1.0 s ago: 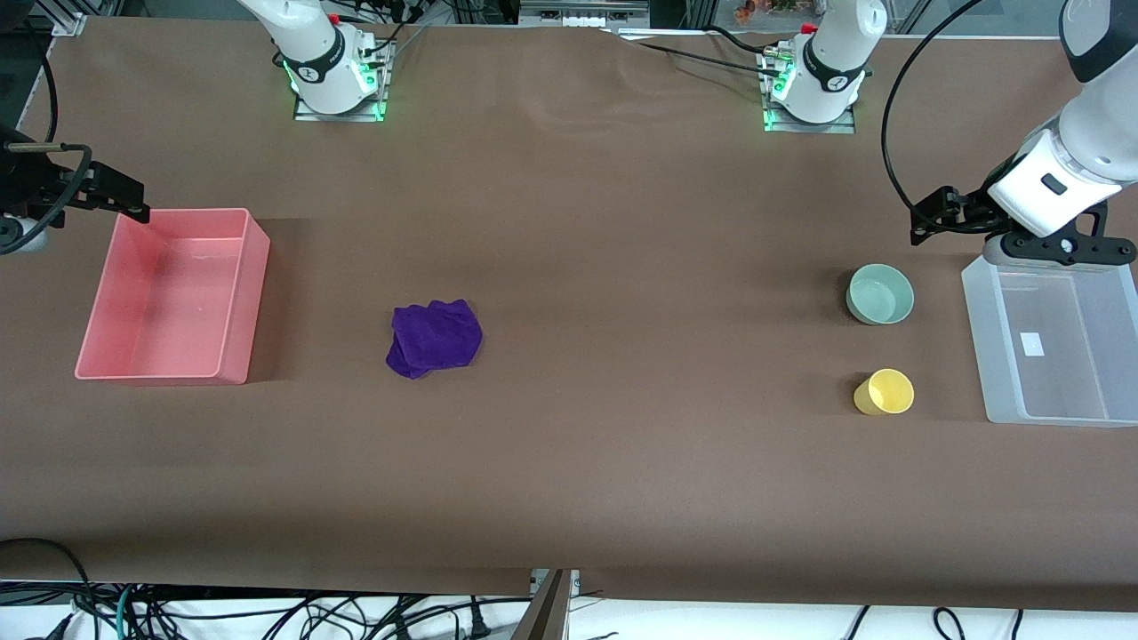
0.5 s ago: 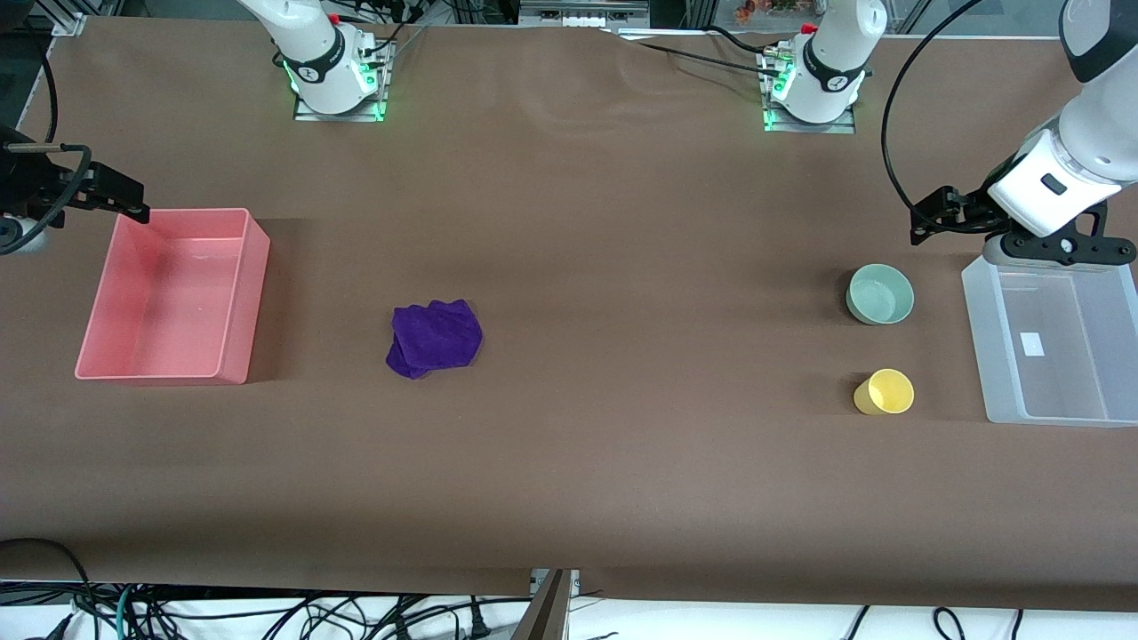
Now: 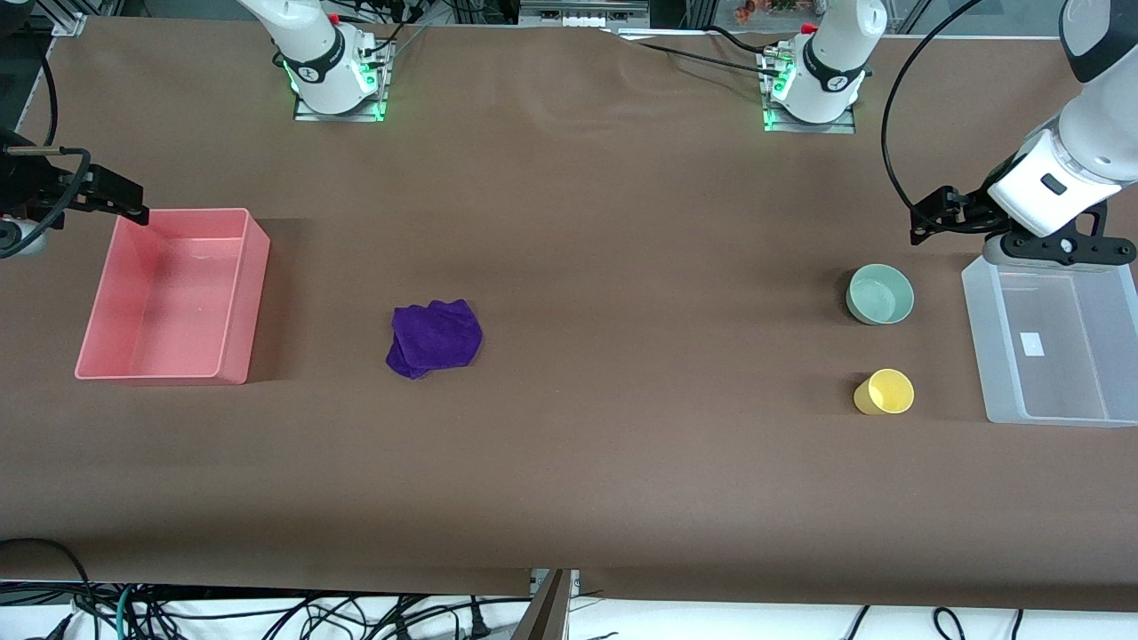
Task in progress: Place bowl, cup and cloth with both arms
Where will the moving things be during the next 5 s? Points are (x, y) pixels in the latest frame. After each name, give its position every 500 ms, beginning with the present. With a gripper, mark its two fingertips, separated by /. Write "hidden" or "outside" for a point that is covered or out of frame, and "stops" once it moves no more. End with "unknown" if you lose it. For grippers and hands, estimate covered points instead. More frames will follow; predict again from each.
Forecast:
purple cloth: (434, 338) (434, 338) (434, 338) (434, 338) (434, 338) (434, 338) (398, 334) (331, 320) (257, 299) (182, 278) (182, 283)
green bowl: (880, 293) (880, 293) (880, 293) (880, 293) (881, 294) (884, 299) (953, 289) (1005, 292) (1022, 307) (1040, 322) hidden
robot's left gripper: (917, 238)/(985, 242) (916, 237)/(985, 242) (923, 241)/(983, 249) (915, 297)/(963, 312) (881, 306)/(908, 322) (898, 319)/(900, 320) (974, 302)/(976, 303) (1086, 314)/(1087, 315) (1073, 337)/(1076, 339) (1088, 330)/(1125, 358) (937, 360)/(985, 389)
robot's right gripper: (65, 221)/(143, 217) (92, 248)/(165, 244) (246, 313)/(300, 305) (363, 324)/(412, 316) (391, 337)/(436, 328) (411, 341)/(440, 335) (404, 342)/(410, 340) (205, 297)/(213, 295) (110, 265)/(117, 263) (153, 273)/(159, 272) (143, 290)/(167, 283)

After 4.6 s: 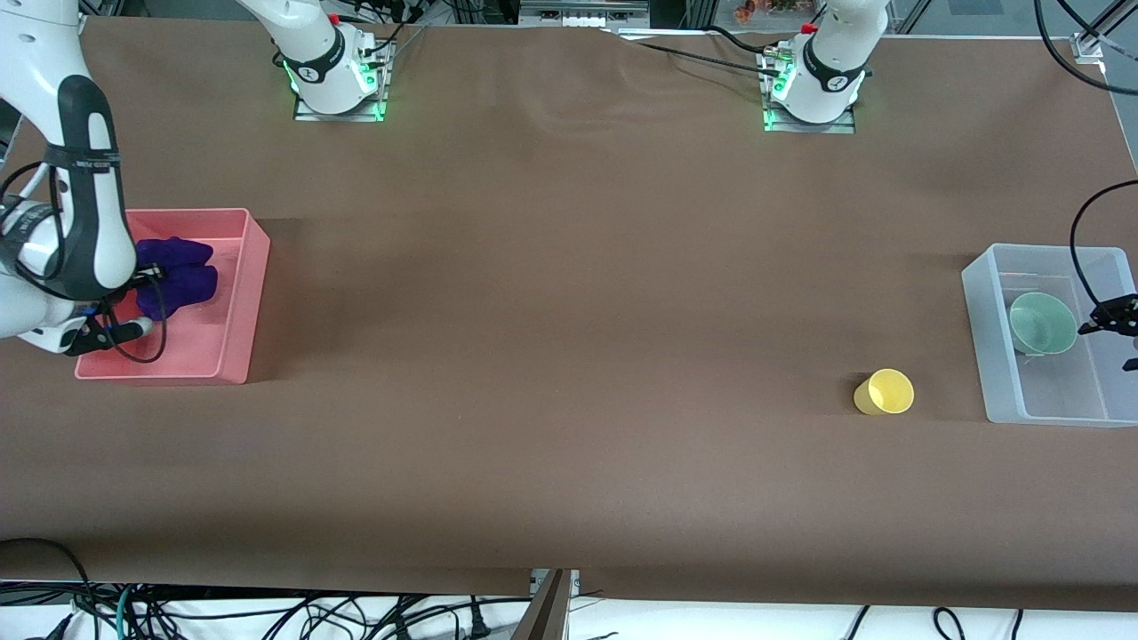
purple cloth: (173, 276) (184, 284) (195, 293) stops
yellow cup: (884, 393) (884, 393) (884, 393) (896, 382) (987, 340) (1059, 309) (1050, 315) stops
robot's left gripper: (1086, 330)/(1128, 362) (919, 364)/(966, 391) (897, 389)/(931, 402) (908, 392)/(909, 392) (1014, 344)/(1016, 345) (1100, 310)/(1101, 311) (1076, 317)/(1085, 323) (1049, 312)/(1095, 342) (971, 279)/(1037, 303) (949, 245)/(1017, 261) (937, 240)/(1005, 247)
robot's right gripper: (157, 274)/(163, 273) (128, 294)/(157, 286) (59, 265)/(125, 240) (42, 246)/(123, 225) (50, 226)/(128, 213) (67, 230)/(144, 217) stops

